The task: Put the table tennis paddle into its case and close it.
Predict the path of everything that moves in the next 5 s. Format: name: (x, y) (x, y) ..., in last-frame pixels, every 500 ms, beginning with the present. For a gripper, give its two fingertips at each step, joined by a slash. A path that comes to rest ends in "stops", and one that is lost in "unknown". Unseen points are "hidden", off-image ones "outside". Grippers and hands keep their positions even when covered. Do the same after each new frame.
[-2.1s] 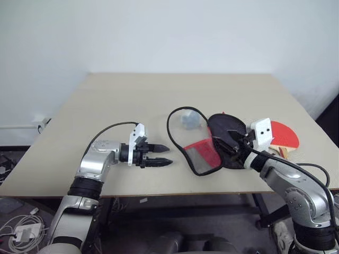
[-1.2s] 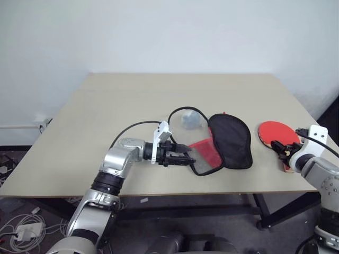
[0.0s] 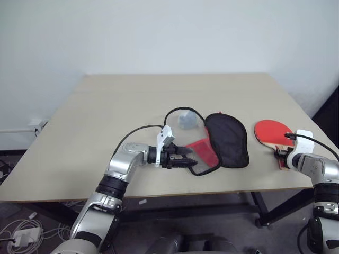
red table tennis paddle: (275, 141) (253, 137) (226, 133) (226, 136) (226, 137) (226, 137) (229, 138) stops
red and black paddle case: (207, 141) (207, 141) (208, 140) (206, 142) (206, 142) (208, 141) (212, 140) (221, 139) (229, 141) stops
left gripper: (198, 162)/(193, 151) (198, 161)/(193, 150) (198, 160)/(193, 148) (198, 160)/(193, 150) (197, 157)/(192, 146) (184, 148)/(178, 138) (182, 142)/(175, 132) (209, 147)/(201, 137) (223, 153)/(215, 146) (231, 151)/(225, 149) (233, 154)/(227, 152)
right gripper: (275, 152)/(287, 149) (253, 149)/(264, 146) (227, 145)/(236, 143) (225, 147)/(235, 145) (222, 142)/(236, 137) (221, 129)/(241, 122) (229, 115)/(250, 114) (241, 104)/(262, 107) (249, 99)/(269, 106) (247, 105)/(268, 111) (252, 109)/(273, 116)

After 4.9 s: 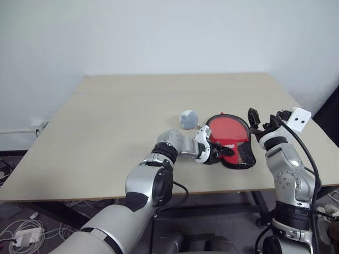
red table tennis paddle: (229, 138) (231, 138) (224, 148) (221, 164) (219, 171) (218, 171) stops
red and black paddle case: (230, 141) (231, 141) (224, 151) (221, 168) (219, 176) (218, 176) stops
blue and white plush zipper charm: (189, 120) (189, 120) (191, 119) (194, 129) (196, 133) (195, 133) (195, 133) (195, 133) (195, 133) (195, 133) (192, 133)
left gripper: (234, 153)/(228, 151) (229, 154)/(225, 154) (215, 167)/(212, 163) (207, 184)/(203, 184) (200, 195)/(196, 195) (200, 187)/(193, 189) (200, 167)/(186, 171) (199, 170)/(191, 159) (211, 177)/(204, 161) (227, 179)/(220, 162) (223, 180)/(217, 162)
right gripper: (251, 108)/(271, 115) (257, 110)/(278, 117) (256, 111)/(277, 118) (252, 113)/(274, 117) (251, 116)/(273, 119) (249, 116)/(271, 119) (240, 120)/(263, 120) (227, 114)/(247, 114) (216, 123)/(234, 123) (213, 121)/(231, 120) (203, 124)/(216, 125)

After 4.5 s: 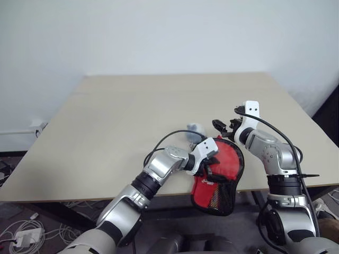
red table tennis paddle: (218, 171) (216, 172) (214, 172) (213, 173) (213, 173) (213, 173) (213, 173) (217, 173) (219, 173) (222, 174) (224, 175)
red and black paddle case: (218, 176) (216, 176) (214, 177) (212, 177) (213, 177) (213, 176) (213, 176) (217, 177) (219, 177) (222, 179) (224, 180)
blue and white plush zipper charm: (195, 133) (192, 133) (189, 134) (190, 134) (203, 129) (216, 124) (236, 123) (263, 146) (262, 166) (263, 188) (253, 211)
left gripper: (227, 179)/(220, 162) (223, 180)/(217, 162) (220, 180)/(215, 162) (218, 180)/(213, 161) (218, 178)/(212, 160) (217, 177)/(211, 159) (217, 176)/(211, 158) (219, 177)/(213, 158) (221, 177)/(215, 158) (225, 178)/(218, 160) (226, 179)/(219, 160)
right gripper: (213, 121)/(231, 120) (203, 124)/(216, 125) (193, 127)/(200, 129) (188, 130)/(190, 132) (203, 126)/(205, 126) (218, 123)/(219, 121) (240, 123)/(241, 120) (268, 146)/(269, 141) (267, 167)/(268, 164) (268, 191)/(270, 187) (260, 220)/(263, 215)

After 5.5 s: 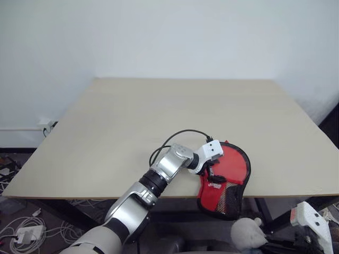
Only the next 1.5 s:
left gripper: (226, 180)/(220, 161) (228, 181)/(221, 162) (225, 172)/(217, 155) (219, 156)/(211, 143)
right gripper: (258, 246)/(262, 240) (251, 234)/(257, 219) (252, 194)/(264, 182) (257, 138)/(273, 136)

